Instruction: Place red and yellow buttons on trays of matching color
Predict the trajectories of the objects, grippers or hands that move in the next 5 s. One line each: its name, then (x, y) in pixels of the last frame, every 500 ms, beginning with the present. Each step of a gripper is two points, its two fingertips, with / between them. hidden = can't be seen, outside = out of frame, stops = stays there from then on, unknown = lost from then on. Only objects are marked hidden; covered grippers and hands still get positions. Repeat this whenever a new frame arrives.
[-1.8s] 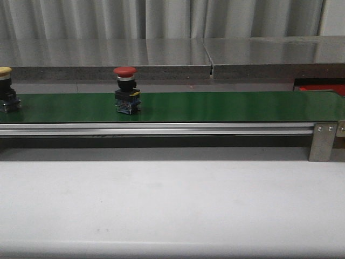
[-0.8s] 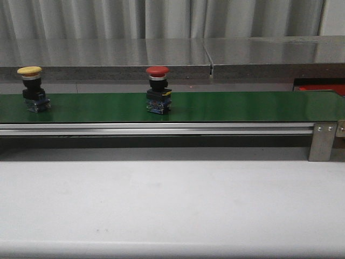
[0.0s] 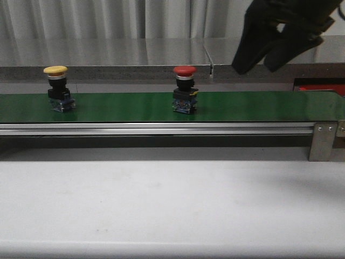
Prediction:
red push button: (185, 90) (199, 90) (220, 88) hidden hidden hidden hidden hidden hidden hidden hidden
yellow push button: (59, 89) (73, 89) (89, 89) (105, 89) (120, 89) (135, 89) (150, 89) (165, 89) (180, 88) (196, 88) (213, 88)
robot's right gripper: (243, 63)/(269, 66) (199, 71)/(221, 71) (206, 86)/(218, 85) (299, 38)/(312, 37) outside outside (344, 106)/outside outside (321, 5)/(342, 7) (243, 43)/(263, 44) (212, 71)/(231, 69)

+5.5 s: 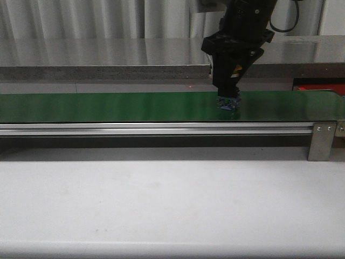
yellow push button: (230, 87) (309, 31) hidden hidden hidden hidden hidden hidden hidden hidden hidden
robot's right gripper: (216, 82)/(229, 79) (290, 25)/(306, 26) outside outside outside outside outside outside outside stops

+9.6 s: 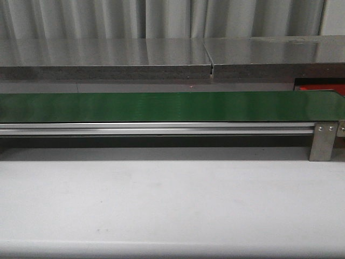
red push button: hidden (1, 97) (5, 92) (17, 90) (34, 90) (52, 90) (67, 90) (82, 90) (98, 90) (116, 90) (131, 90)

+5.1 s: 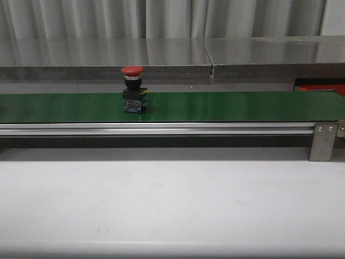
red push button: (134, 90) (150, 90) (164, 90) (180, 89) (196, 89) (211, 89) (265, 54) hidden hidden hidden hidden
yellow push button: hidden (2, 92) (10, 91) (24, 91) (39, 91) (56, 91) (73, 91) (89, 90) (105, 90) (121, 90) (136, 90)
robot's right gripper: outside outside outside (255, 35)/(284, 42) (202, 65)/(227, 68) (198, 81)/(219, 82) (237, 58)/(251, 60) outside outside outside outside

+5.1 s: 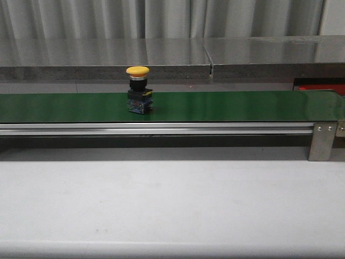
yellow push button: (139, 90) (155, 90) (171, 90) (189, 90) (204, 90) (221, 83) (262, 57) (342, 17) hidden hidden hidden
robot's right gripper: outside outside outside (269, 46)/(296, 45) (213, 63)/(237, 62) (201, 81)/(222, 79) (229, 47)/(242, 47) outside outside outside outside

